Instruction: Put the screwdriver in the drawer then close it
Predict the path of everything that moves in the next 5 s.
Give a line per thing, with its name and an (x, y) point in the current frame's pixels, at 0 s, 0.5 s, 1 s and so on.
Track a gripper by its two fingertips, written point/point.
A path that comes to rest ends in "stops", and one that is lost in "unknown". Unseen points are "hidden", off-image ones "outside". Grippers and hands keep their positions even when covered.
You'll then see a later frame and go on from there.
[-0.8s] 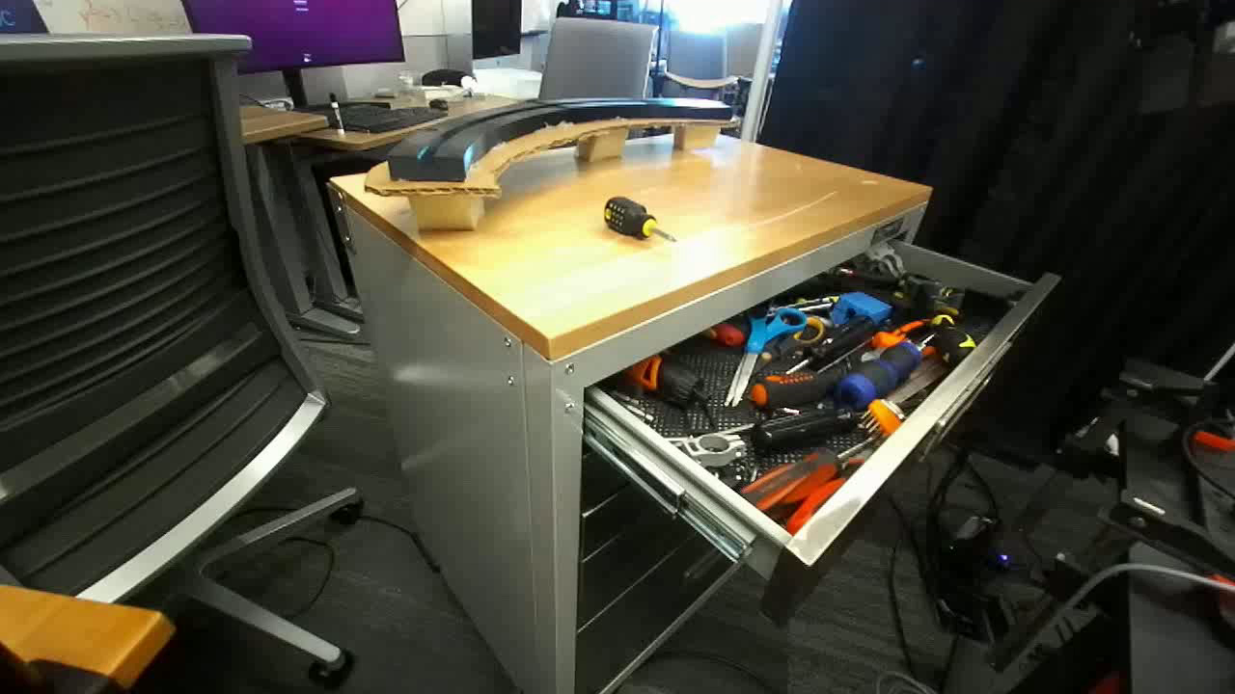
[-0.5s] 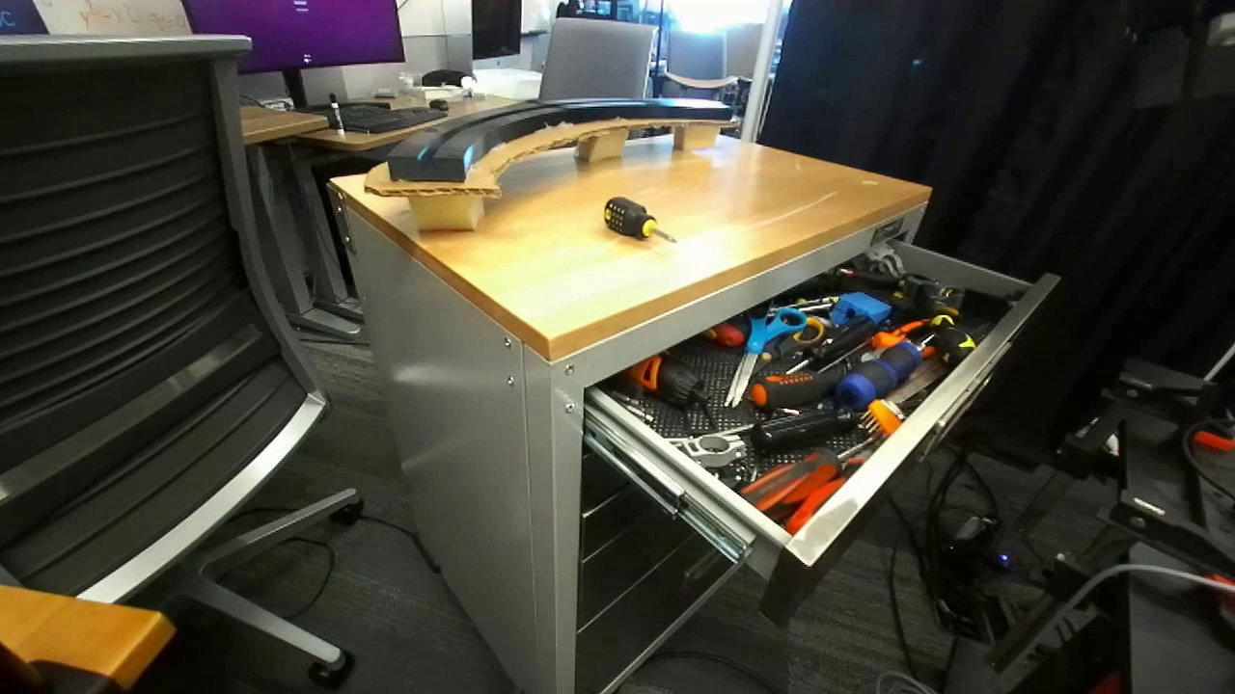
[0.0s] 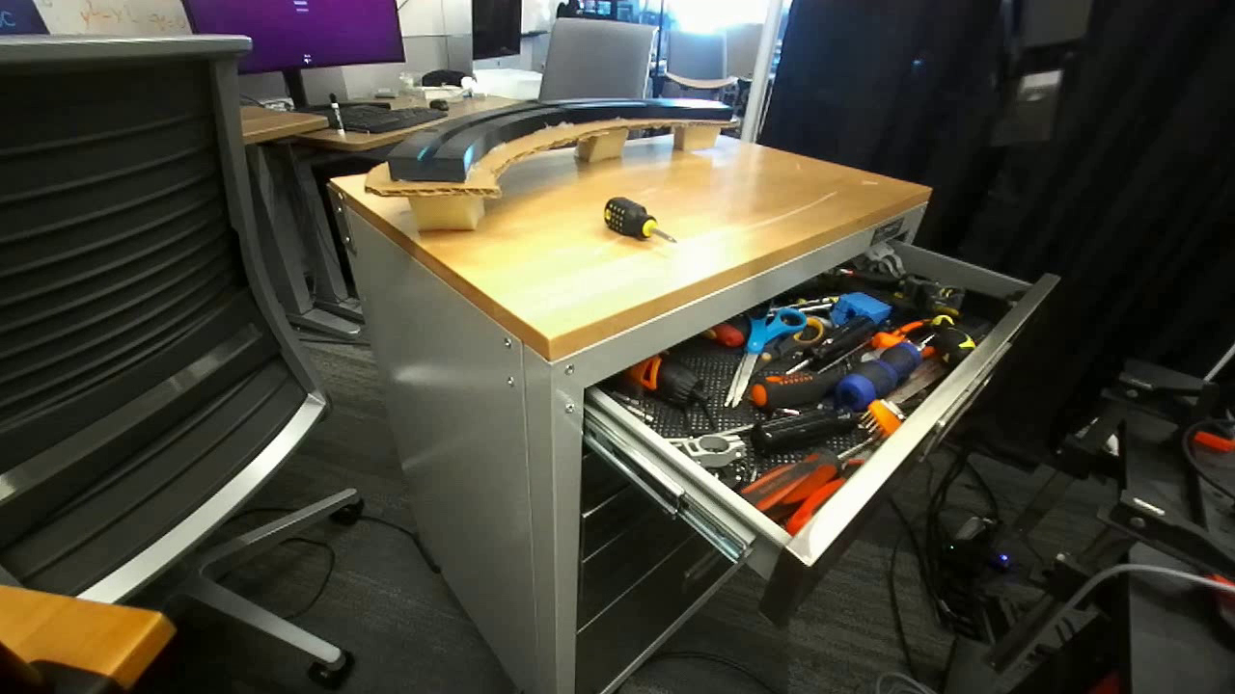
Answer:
stubby black and yellow screwdriver: (633, 220) (633, 220) (633, 220) (633, 220) (633, 221) (667, 235) (749, 310) (771, 386) (760, 409) (760, 409) (746, 400)
gripper: (1005, 145)/(1023, 146) (796, 198)/(786, 211) (652, 195)/(614, 213) (626, 193)/(578, 217) (627, 211)/(591, 229) (640, 230)/(621, 243) (733, 290)/(728, 310) (768, 283)/(769, 328) (883, 336)/(859, 373) (1021, 434)/(965, 460) (982, 449)/(959, 467)

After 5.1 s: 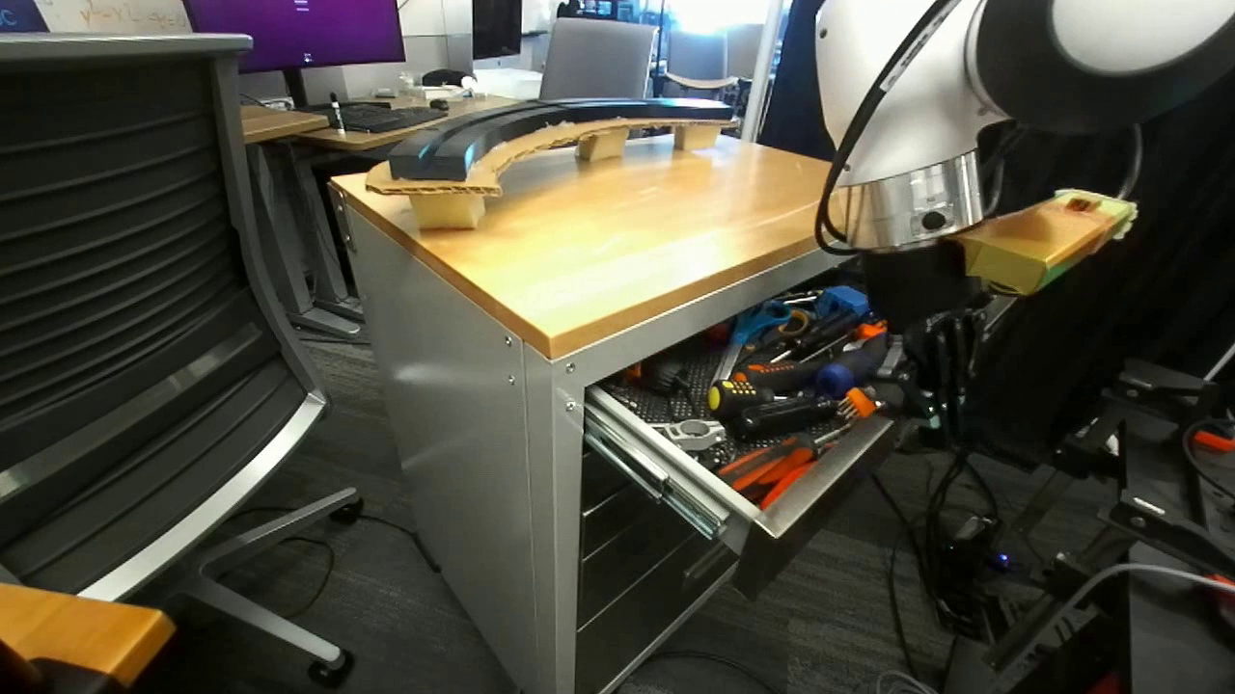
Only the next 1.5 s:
metal tool drawer with black front: (805, 386) (746, 365) (716, 355) (716, 355)
gripper: (948, 436)/(936, 448) (810, 378)/(808, 382) (733, 353)/(732, 357) (757, 297)/(736, 333)

